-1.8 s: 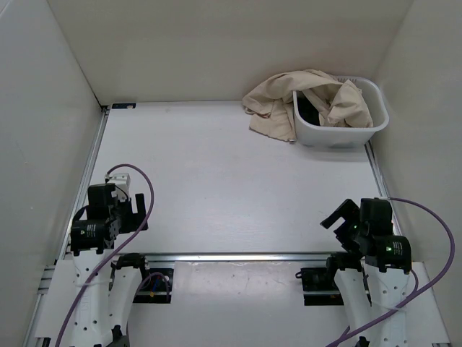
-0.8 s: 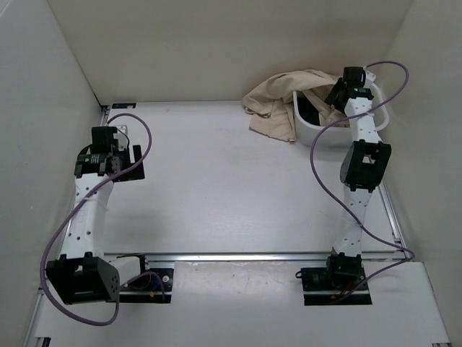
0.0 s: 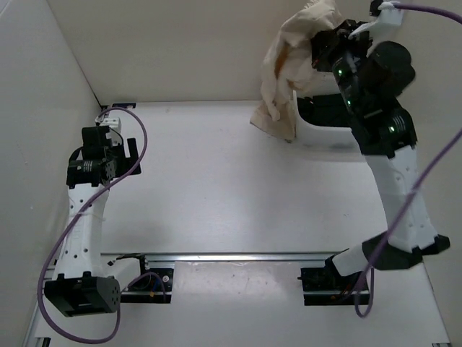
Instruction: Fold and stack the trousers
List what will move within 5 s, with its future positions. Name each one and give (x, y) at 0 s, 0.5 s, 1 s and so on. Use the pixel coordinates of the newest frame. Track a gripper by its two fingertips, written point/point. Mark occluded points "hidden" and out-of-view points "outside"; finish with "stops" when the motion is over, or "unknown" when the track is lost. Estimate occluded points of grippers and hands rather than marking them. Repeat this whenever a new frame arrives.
beige trousers: (294, 67) (255, 153) (234, 202) (235, 202) (220, 189) (208, 188) (210, 189) (228, 190) (239, 209) (242, 215) (242, 215)
robot's left gripper: (108, 169)/(136, 166) (101, 155)/(129, 151) (155, 174)/(179, 178) (196, 239)/(210, 257) (164, 205)/(164, 206) (143, 195)/(167, 198) (148, 242)/(165, 256) (141, 230)/(142, 230) (124, 213)/(125, 213) (124, 217)/(125, 217) (125, 217)/(126, 217)
robot's right gripper: (317, 31)/(317, 31) (255, 65)/(255, 65) (279, 168)/(301, 176) (282, 187)/(304, 196) (284, 185)/(305, 195) (280, 168)/(300, 177) (272, 136)/(290, 147) (290, 169)/(290, 169) (308, 223)/(320, 232) (333, 165)/(333, 165) (328, 151)/(328, 151)

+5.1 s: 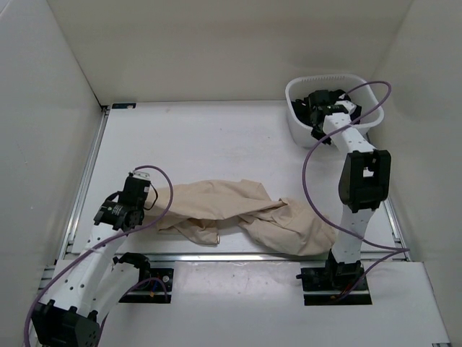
beige trousers: (242, 215) (242, 215) (239, 211) (227, 195) (231, 152) (234, 191) (234, 192) (261, 200) (264, 214) (264, 215) (259, 206)
robot's left gripper: (125, 217)/(126, 217) (122, 217)/(123, 217) (117, 206)/(118, 206) (106, 161)/(107, 161) (93, 143)/(94, 143) (120, 237)/(121, 237) (118, 241)/(119, 241) (108, 234)/(109, 234) (105, 232)/(106, 232) (105, 236)/(106, 236) (107, 232)/(108, 232)
robot's right gripper: (326, 142)/(326, 142) (318, 156)/(327, 161) (281, 202)/(301, 216) (278, 138)/(278, 138) (303, 161)/(305, 163) (307, 204)/(324, 221) (295, 204)/(300, 208) (357, 178)/(357, 178) (352, 186)/(369, 201) (347, 224)/(365, 244) (349, 239)/(349, 239)

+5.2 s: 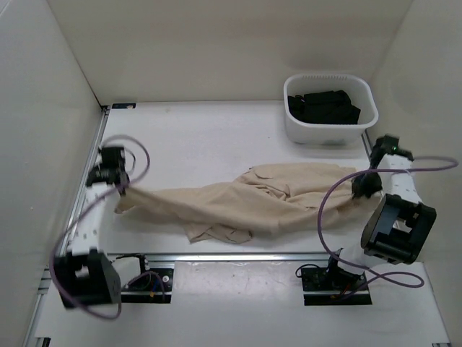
beige trousers: (257, 202) (246, 167) (254, 188) (273, 215) (278, 221) (278, 222) (275, 223) (258, 229) (250, 233) stops
robot's left gripper: (103, 197)/(104, 197) (35, 86)/(36, 85) (87, 200)/(88, 200) (96, 235)/(98, 234) (100, 230)/(101, 230) (101, 228)/(102, 228) (101, 231)/(102, 231) (76, 208)/(106, 200) (129, 197)/(154, 202) (124, 202)/(149, 207) (124, 204)/(147, 209)
robot's right gripper: (354, 197)/(354, 197) (389, 127)/(389, 127) (362, 205)/(362, 205) (372, 224)/(386, 245) (354, 193)/(376, 210) (249, 155)/(272, 153) (248, 185)/(270, 183) (260, 171)/(260, 171) (306, 230)/(330, 239) (243, 182)/(266, 178) (244, 193)/(244, 193)

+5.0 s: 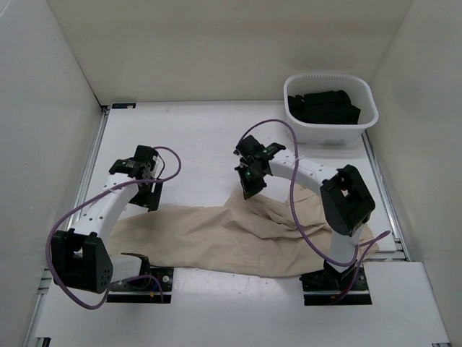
beige trousers: (250, 233) (250, 227) (242, 220) (241, 220) (239, 219) (232, 216) (232, 216) (232, 216) (232, 214) (232, 198) (234, 200)
robot's left gripper: (124, 204)/(148, 209) (106, 192)/(129, 192) (109, 177)/(134, 174) (126, 168)/(148, 166) (147, 181)/(147, 181) (114, 179)/(117, 178) (92, 170)/(116, 163) (122, 152)/(141, 148) (130, 151)/(131, 151) (105, 108)/(106, 107) (102, 133)/(104, 133)
robot's right gripper: (245, 197)/(245, 197) (196, 157)/(196, 157) (217, 193)/(235, 181) (317, 173)/(336, 187) (336, 189)/(337, 190) (352, 189)/(352, 189) (345, 178)/(358, 191) (340, 178)/(352, 192) (344, 180)/(344, 180) (352, 151)/(352, 151) (356, 166)/(356, 166)

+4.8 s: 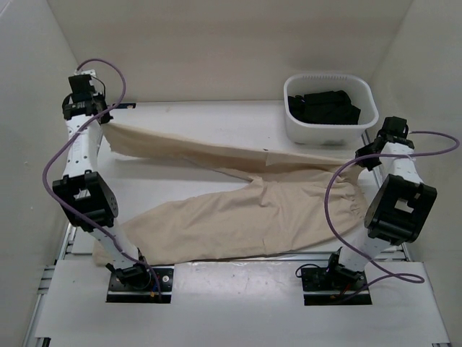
beige trousers: (234, 200) (234, 202) (230, 201) (235, 205) (235, 215) (235, 215) (234, 214) (232, 205) stops
robot's left gripper: (101, 119)/(103, 119) (92, 131)/(94, 131) (87, 126)/(89, 126) (84, 170)/(86, 170) (84, 236)/(111, 227) (93, 268)/(120, 259) (113, 256)/(117, 254) (97, 182)/(99, 181) (88, 229)/(106, 221) (88, 226)/(102, 214) (99, 229)/(104, 224)
robot's right gripper: (357, 162)/(357, 162) (363, 164)/(363, 164) (360, 167)/(360, 167) (368, 194)/(369, 196) (360, 200)/(372, 219) (290, 182)/(310, 189) (287, 193)/(305, 199) (292, 192)/(309, 199) stops

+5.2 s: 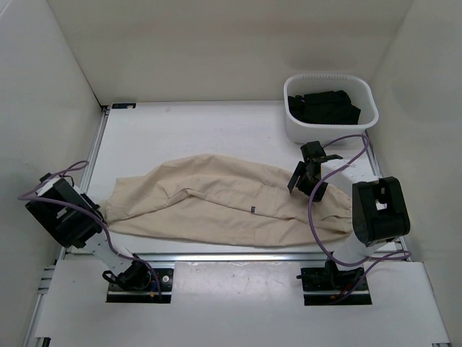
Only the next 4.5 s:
robot's left gripper: (104, 222)/(105, 222) (99, 157)/(99, 157) (110, 243)/(111, 243) (81, 234)/(97, 221) (105, 202)/(121, 192) (111, 188)/(124, 180) (103, 176)/(119, 167) (122, 180)/(123, 179) (121, 180)/(123, 179) (114, 178)/(116, 177)
robot's right gripper: (292, 191)/(310, 200) (293, 192)/(310, 200) (295, 195)/(313, 203) (298, 197)/(316, 205) (322, 178)/(340, 190) (333, 188)/(350, 201) (333, 191)/(350, 204) (336, 202)/(351, 219) (339, 218)/(345, 229) (348, 218)/(348, 218)

